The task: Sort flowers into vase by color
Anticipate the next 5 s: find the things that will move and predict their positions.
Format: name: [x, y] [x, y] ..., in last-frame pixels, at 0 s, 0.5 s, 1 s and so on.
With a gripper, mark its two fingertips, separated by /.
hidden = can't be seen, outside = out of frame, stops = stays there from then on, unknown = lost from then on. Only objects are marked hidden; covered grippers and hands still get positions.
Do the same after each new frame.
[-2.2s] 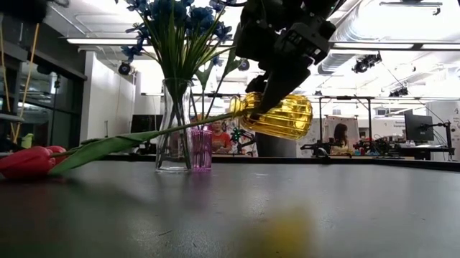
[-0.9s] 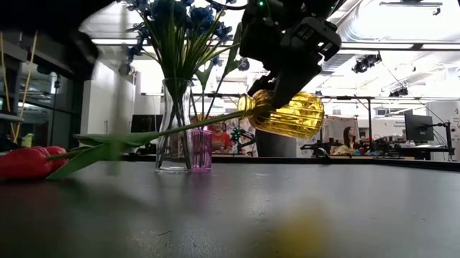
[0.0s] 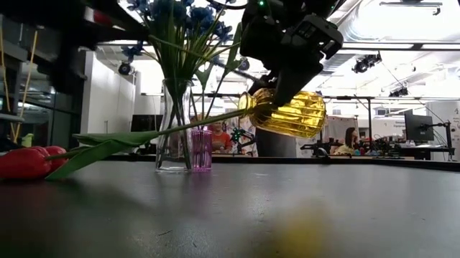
yellow ribbed glass vase: [286, 113] [301, 111] [299, 108] [284, 97] [275, 93] [275, 92] [267, 87] [264, 81] stops
red tulip: [155, 38] [163, 36] [169, 40] [169, 40] [171, 42] [182, 53] [172, 46] [155, 43] [140, 73] [125, 103] [119, 115]
red tulip: [106, 147] [109, 147] [108, 145] [104, 138] [101, 133] [98, 134] [91, 133] [83, 130] stops
red tulip: [134, 138] [138, 140] [137, 138] [130, 128] [128, 124] [127, 125] [122, 123] [115, 121] stops
left gripper: [150, 37]/[149, 32] [155, 32]/[155, 27] [165, 39]/[163, 34] [166, 40]/[165, 35] [166, 41]/[165, 36] [176, 53]/[177, 46] [183, 59]/[187, 42] [183, 62]/[194, 28] outside outside outside
right gripper: [276, 106]/[252, 92] [295, 104]/[262, 92] [290, 100]/[263, 89] [271, 87]/[264, 82] [260, 82]/[257, 85] [261, 83]/[260, 85] [255, 75]/[254, 81] [248, 61]/[252, 75] stops

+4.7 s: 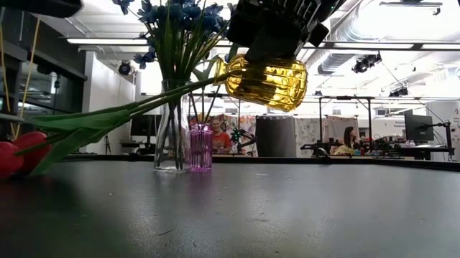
yellow ribbed glass vase: [264, 82] [263, 82] [262, 82] [259, 86] [258, 88] [257, 90] [257, 90] [260, 88] [267, 90] [266, 77] [230, 63]
red tulip: [119, 115] [119, 115] [119, 115] [119, 117] [117, 120] [117, 121] [117, 122] [115, 111] [129, 44] [167, 5] hidden
red tulip: [86, 131] [86, 131] [86, 132] [86, 132] [85, 134] [85, 135] [86, 136] [86, 119] [104, 52] [154, 7] hidden
red tulip: [115, 122] [115, 122] [115, 122] [115, 124] [114, 125] [114, 126] [114, 128] [110, 120] [120, 52] [161, 7] hidden
left gripper: outside outside outside [125, 92]/[129, 88] [130, 103]/[135, 99] [116, 120]/[128, 115] [112, 131]/[126, 120] [123, 128]/[130, 123] [140, 63]/[147, 59] outside outside
right gripper: [247, 62]/[252, 75] [247, 62]/[251, 75] [246, 63]/[250, 75] [242, 70]/[248, 79] [241, 72]/[247, 81] [241, 73]/[247, 82] [241, 73]/[247, 82] [245, 71]/[250, 81] [254, 66]/[247, 79] [254, 50]/[239, 65] [224, 33]/[215, 52]

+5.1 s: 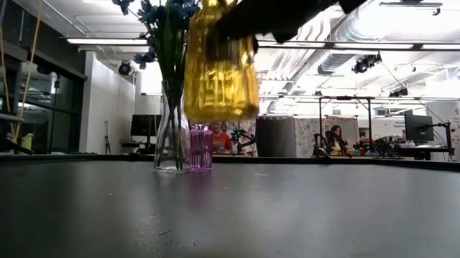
yellow ribbed glass vase: [221, 61] [206, 105] [199, 98] [194, 94] [198, 97] [198, 101] [200, 108] [231, 97] [323, 110] [340, 93] [350, 93]
red tulip: hidden [183, 7] [178, 5] [172, 4] [175, 4] [169, 6] [162, 11] [180, 11] [237, 35] [268, 32] [285, 42]
red tulip: hidden [180, 7] [172, 5] [165, 4] [167, 4] [163, 6] [157, 11] [175, 11] [230, 33] [258, 39] [277, 46]
red tulip: hidden [193, 7] [192, 5] [194, 4] [190, 4] [176, 6] [167, 11] [183, 11] [240, 30] [275, 30] [288, 41]
right gripper: [217, 30]/[210, 50] [193, 79]/[187, 89] [185, 70]/[188, 84] [180, 67]/[187, 82] [185, 72]/[191, 83] [185, 77]/[189, 86] [185, 83]/[190, 92] [220, 72]/[214, 85] [318, 91]/[308, 83] [328, 72]/[323, 84] [336, 67]/[337, 83]

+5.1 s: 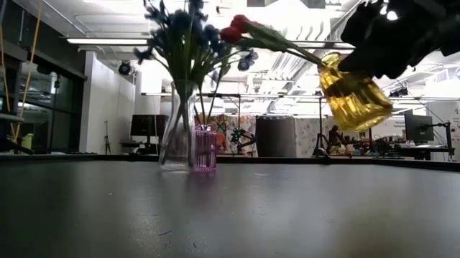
yellow ribbed glass vase: [353, 94] [344, 57] [336, 20] [320, 59] [304, 98] [289, 119] [274, 127] [259, 135] [254, 140] stops
red tulip: [287, 44] hidden hidden hidden [284, 47] [276, 50] [262, 56] [249, 62] [241, 64] [243, 72] [243, 72]
red tulip: [280, 47] hidden hidden hidden [277, 54] [273, 56] [268, 59] [262, 62] [266, 66] [265, 72] [264, 72]
red tulip: [290, 44] hidden hidden hidden [287, 47] [280, 51] [269, 58] [257, 65] [246, 73] [252, 75] [252, 76]
right gripper: [339, 67]/[341, 83] [333, 34]/[332, 51] [327, 0]/[323, 18] [311, 40]/[311, 54] [294, 79]/[298, 90] [279, 101]/[285, 108] [264, 111]/[270, 114] [249, 121]/[256, 121] [243, 131]/[256, 126] [246, 131]/[264, 122] [260, 111]/[270, 105]

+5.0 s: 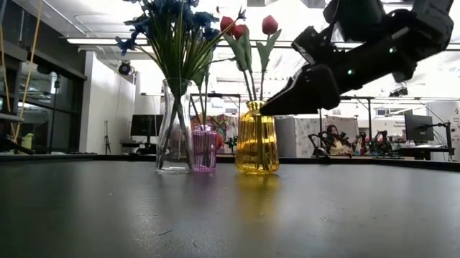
left gripper: outside outside outside outside [117, 32]/[116, 27] [120, 75]/[120, 71] [121, 101]/[122, 97] [121, 101]/[122, 97] [118, 65]/[118, 61] [113, 36]/[113, 32] [113, 56]/[113, 52]
right gripper: [260, 111]/[270, 105] [288, 66]/[301, 65] [302, 39]/[316, 41] [308, 43]/[319, 44] [331, 52]/[338, 51] [350, 55]/[355, 57] [364, 66]/[368, 70] [369, 88]/[374, 91] [377, 54]/[380, 58] [379, 50]/[382, 54] [379, 50]/[382, 54]

